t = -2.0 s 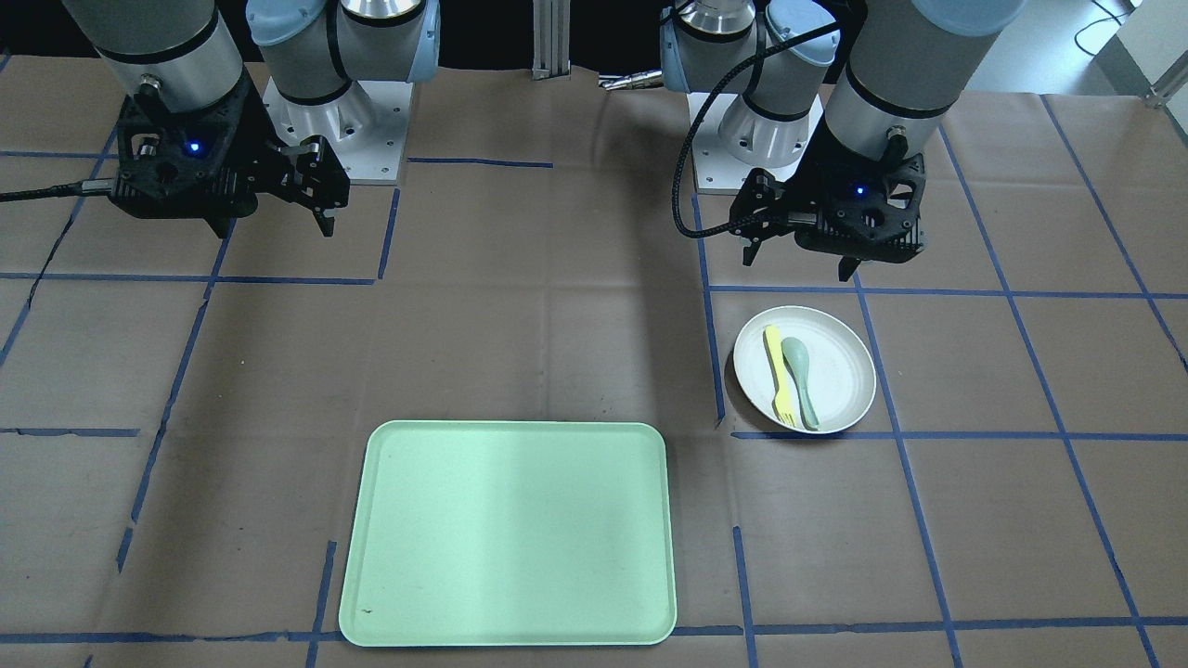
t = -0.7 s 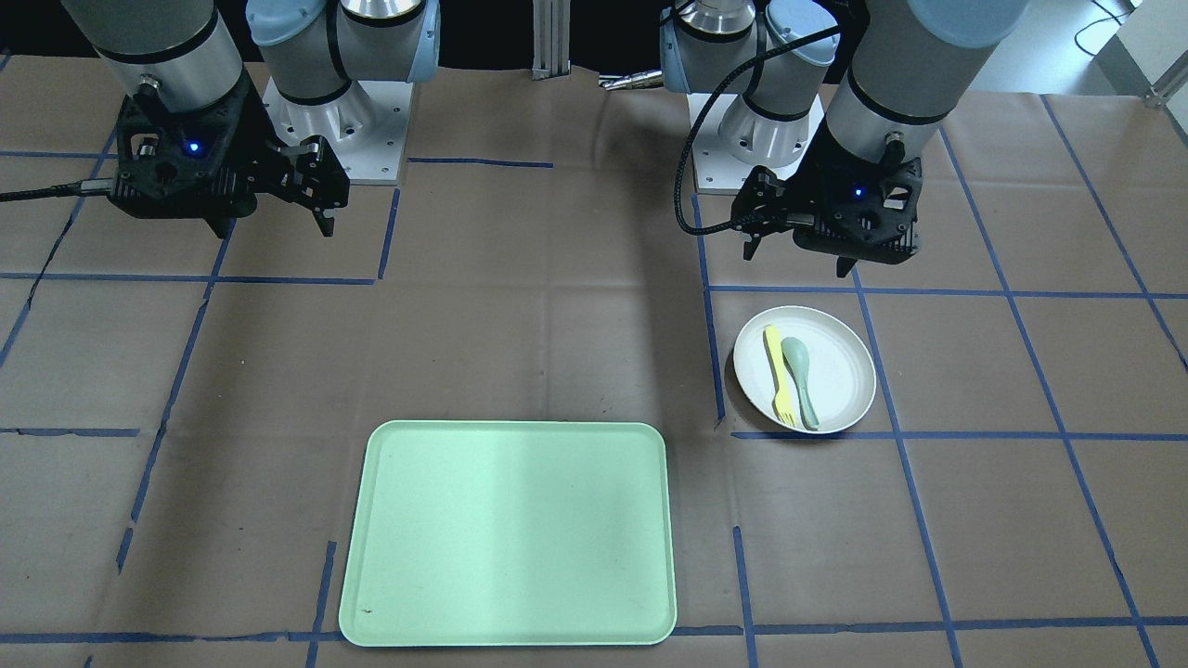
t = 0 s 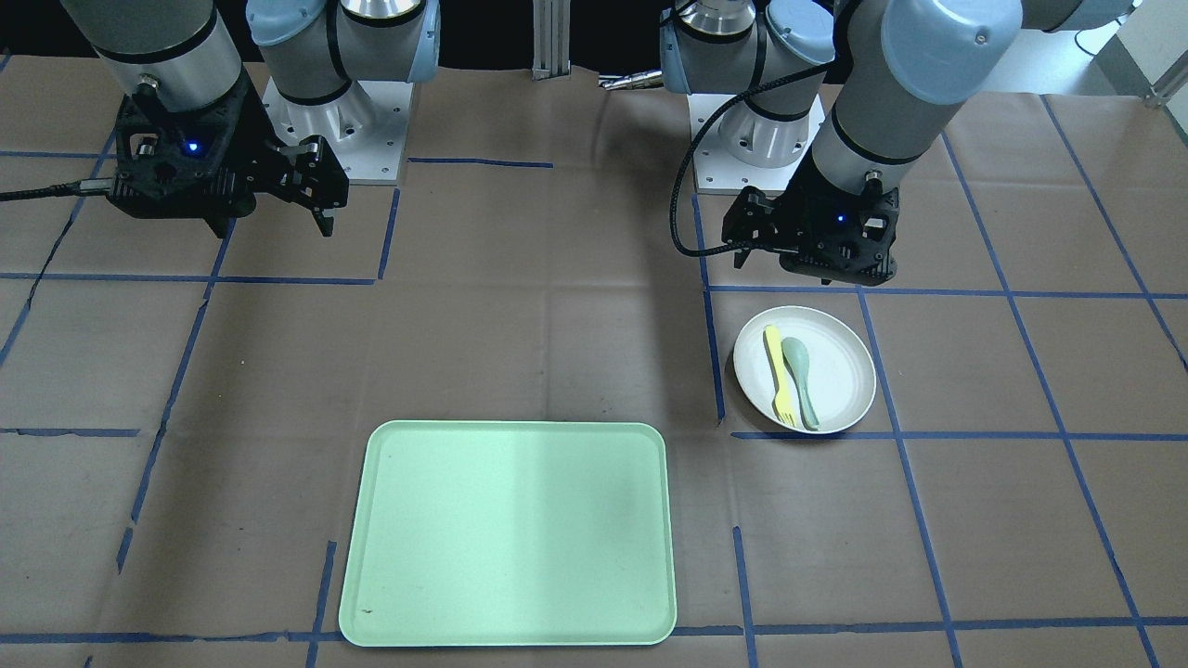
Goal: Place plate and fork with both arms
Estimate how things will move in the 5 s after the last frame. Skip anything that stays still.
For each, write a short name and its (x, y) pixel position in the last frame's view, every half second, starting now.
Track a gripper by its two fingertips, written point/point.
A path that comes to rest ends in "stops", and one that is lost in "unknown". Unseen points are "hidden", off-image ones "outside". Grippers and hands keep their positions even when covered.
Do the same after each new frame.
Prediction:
white round plate: (804, 369) (804, 369) (804, 369) (804, 369) (804, 369) (804, 369) (804, 369) (799, 371) (789, 376) (778, 381) (730, 404)
yellow plastic fork: (778, 375) (778, 375) (778, 375) (778, 375) (778, 375) (778, 375) (778, 375) (773, 377) (764, 383) (754, 389) (706, 413)
grey-green spoon: (800, 379) (800, 379) (800, 379) (800, 379) (800, 379) (800, 379) (800, 379) (796, 381) (787, 386) (776, 392) (728, 415)
robot's left gripper: (820, 277)/(742, 262) (882, 279)/(807, 271) (919, 290)/(850, 282) (904, 338)/(842, 333) (901, 354)/(843, 349) (892, 366)/(842, 360) (881, 365)/(839, 360) (866, 365)/(848, 363) (859, 365)/(856, 365) (842, 374)/(840, 374) (802, 384)/(800, 384)

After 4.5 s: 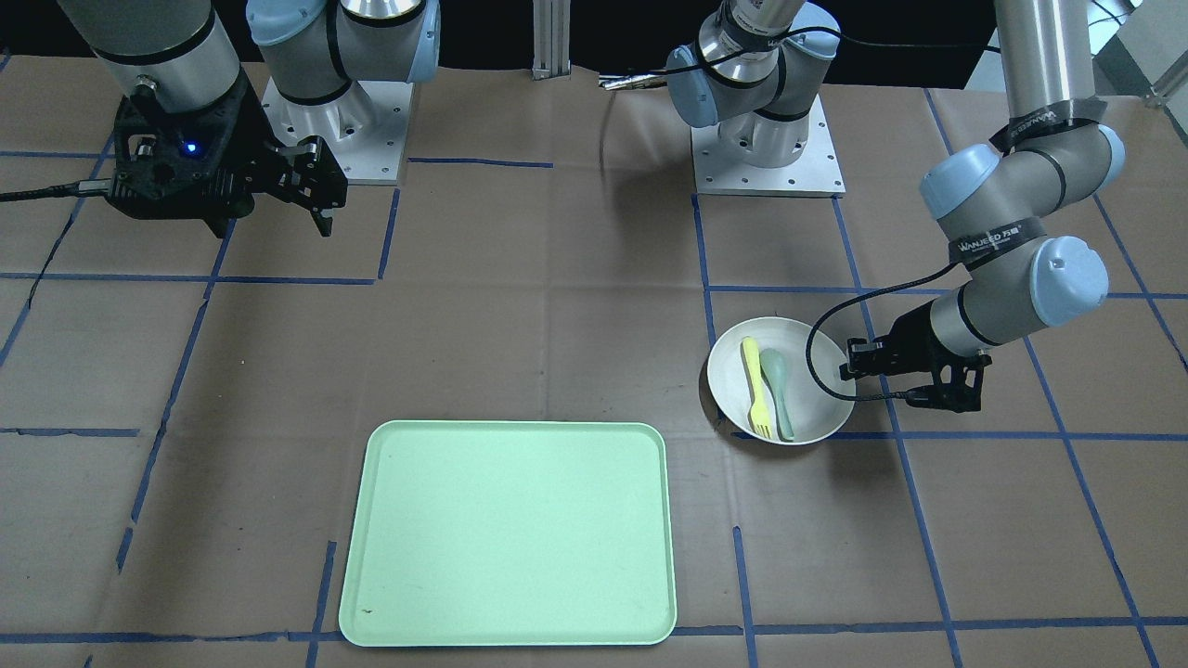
white round plate: (780, 380) (732, 403) (684, 426) (609, 481) (552, 523) (521, 542) (517, 542) stops
yellow plastic fork: (755, 388) (708, 412) (660, 436) (584, 491) (526, 532) (497, 552) (493, 550) (494, 545) stops
grey-green spoon: (778, 392) (730, 415) (682, 438) (608, 493) (552, 534) (523, 554) (518, 553) stops
robot's left gripper: (843, 374)/(841, 374) (803, 384)/(801, 384) (757, 405)/(755, 405) (685, 455)/(683, 456) (610, 515)/(607, 516) (595, 523)/(592, 523) (596, 517)/(593, 517) (600, 512)/(593, 512) (622, 501)/(587, 501) (696, 455)/(628, 456) (769, 375)/(684, 375)

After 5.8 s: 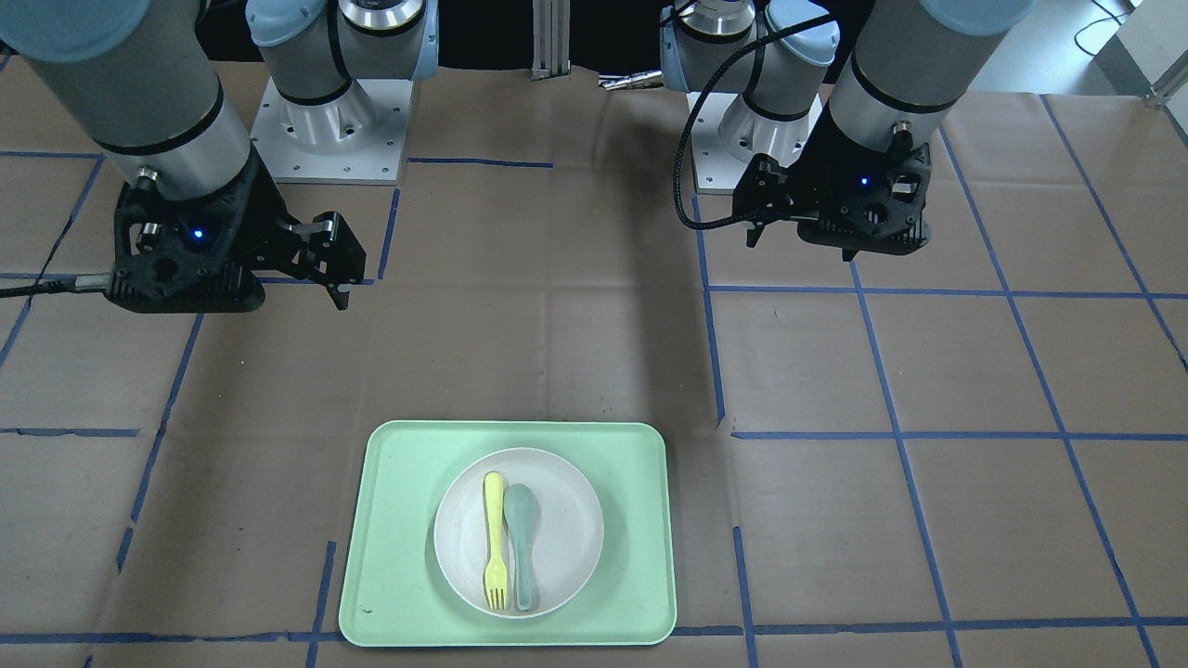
robot's left gripper: (840, 255)/(754, 242) (845, 209)/(761, 197) (853, 206)/(767, 194) (852, 206)/(767, 195) (851, 217)/(767, 206) (854, 220)/(769, 210) (846, 218)/(762, 207) (843, 221)/(760, 209) (844, 230)/(761, 223) (846, 229)/(763, 230) (846, 230)/(764, 233)
robot's right gripper: (341, 301)/(240, 302) (398, 356)/(301, 358) (479, 401)/(388, 403) (511, 448)/(427, 451) (515, 501)/(439, 503) (511, 510)/(447, 512) (505, 517)/(460, 516) (501, 531)/(467, 530) (502, 533)/(473, 532) stops

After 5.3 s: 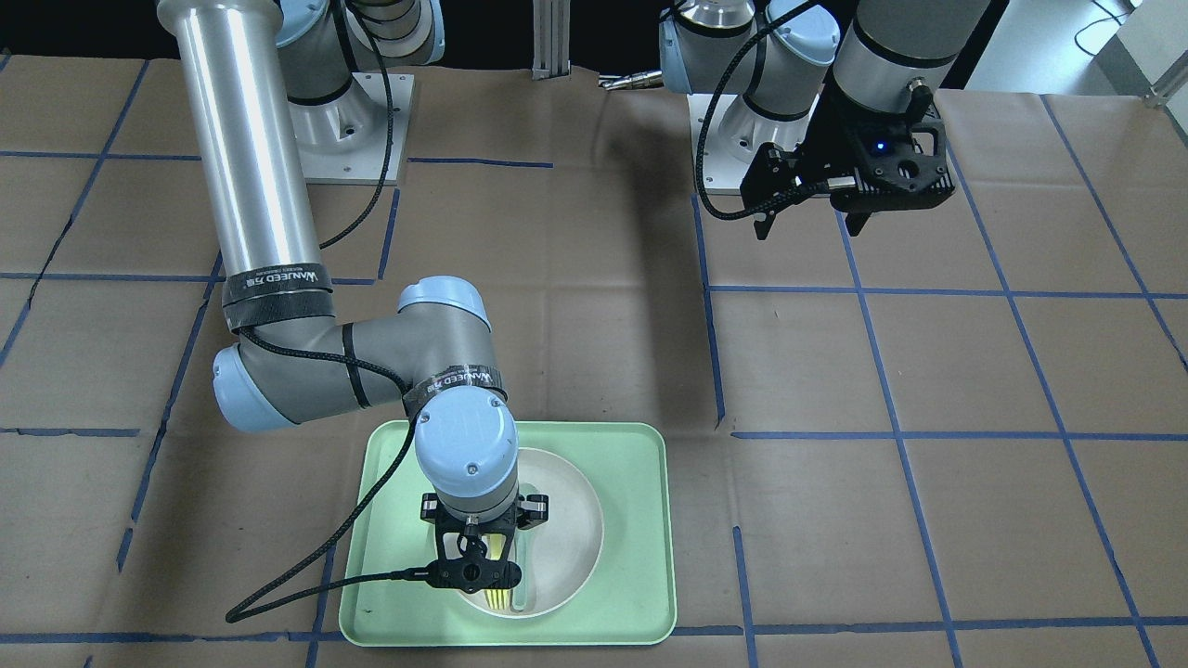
yellow plastic fork: (496, 540) (492, 543) (488, 546) (484, 549) (450, 542) (416, 534) (392, 531) stops
robot's right gripper: (505, 532)/(478, 532) (498, 533)/(485, 533) (499, 538)/(485, 538) (491, 534)/(477, 534) (433, 534)/(419, 533) (400, 522)/(386, 521) (401, 521)/(388, 521) (413, 528)/(369, 527) (404, 508)/(321, 507) (344, 403)/(254, 402) (332, 278)/(240, 274)

